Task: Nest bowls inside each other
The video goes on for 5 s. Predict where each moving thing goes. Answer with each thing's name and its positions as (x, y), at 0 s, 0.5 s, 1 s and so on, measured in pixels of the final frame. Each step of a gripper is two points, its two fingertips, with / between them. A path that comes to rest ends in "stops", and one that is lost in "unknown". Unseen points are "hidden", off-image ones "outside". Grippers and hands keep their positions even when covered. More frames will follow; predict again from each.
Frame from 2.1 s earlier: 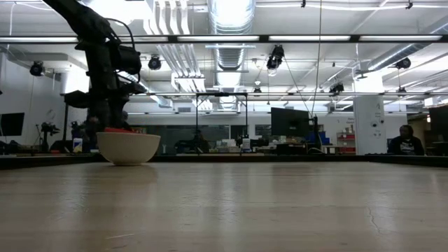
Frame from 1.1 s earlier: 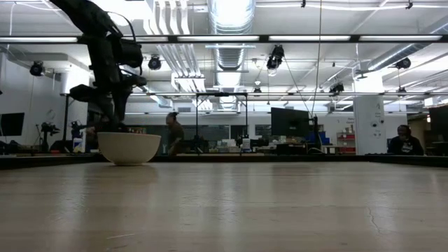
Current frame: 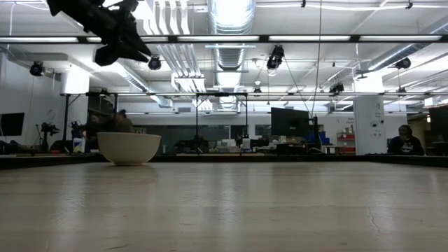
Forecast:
robot's left gripper: (146, 59)/(149, 53) (141, 19)/(140, 11) outside outside stops
robot's right gripper: outside outside outside outside outside outside outside outside (262, 15)/(264, 18) (311, 35)/(314, 37) (340, 23)/(344, 25)

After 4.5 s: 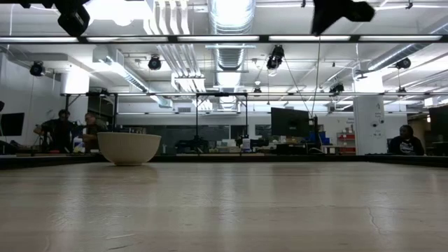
robot's right gripper: (311, 35)/(314, 37) (340, 23)/(344, 25) outside/(390, 1) outside outside outside outside outside outside outside outside

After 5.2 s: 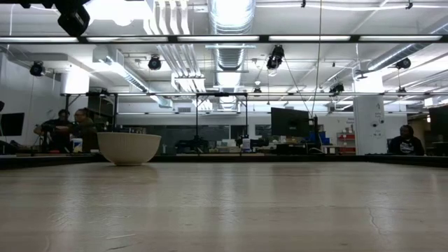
green bowl: hidden hidden hidden hidden hidden (335, 32) (279, 38) (254, 36) (240, 8) (240, 17) (223, 6)
robot's right gripper: outside outside outside outside outside outside (278, 0)/(278, 0) (258, 25)/(258, 25) outside (256, 1)/(256, 1) (240, 1)/(240, 1)

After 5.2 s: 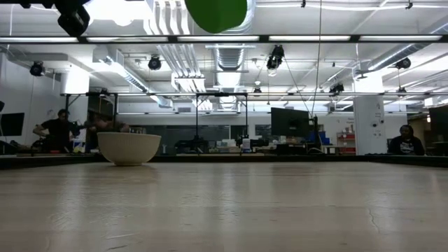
green bowl: (216, 2) (214, 1) (199, 1) (205, 6) (223, 10) (225, 26) (208, 13) (204, 12) (195, 8) (186, 3) (184, 2)
robot's right gripper: outside outside outside outside (259, 13)/(259, 13) (258, 18)/(258, 18) (234, 3)/(234, 3) (236, 5)/(236, 5) outside outside outside

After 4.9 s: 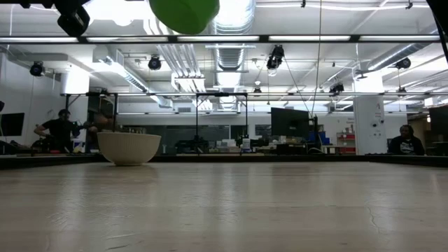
green bowl: (184, 2) (183, 1) (185, 1) (191, 9) (193, 17) (190, 16) (189, 16) stops
robot's left gripper: outside outside (112, 6)/outside outside outside outside outside outside outside outside outside
robot's right gripper: outside outside outside outside (220, 8)/(220, 8) (217, 10)/(217, 10) (216, 10)/(216, 10) (214, 8)/(213, 8) (213, 9)/(213, 9) (213, 15)/(213, 15) (214, 15)/(214, 15)

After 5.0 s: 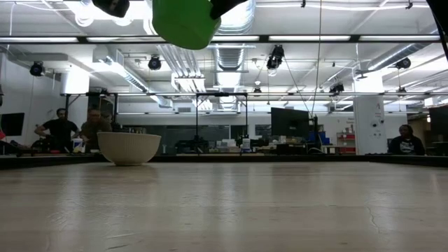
robot's left gripper: outside outside (145, 2)/(146, 1) (142, 7)/(143, 6) (152, 5)/(153, 3) (159, 12)/(160, 11) (168, 8)/(169, 7) (169, 8)/(170, 7) (162, 16)/(165, 12) stops
robot's right gripper: (214, 15)/(214, 15) (213, 15)/(213, 15) (213, 15)/(213, 15) (218, 14)/(217, 14) (226, 13)/(226, 13) (227, 14)/(227, 14) (227, 18)/(227, 18) (226, 17)/(226, 17) (222, 15)/(222, 15) (219, 12)/(219, 12) (218, 15)/(218, 14)

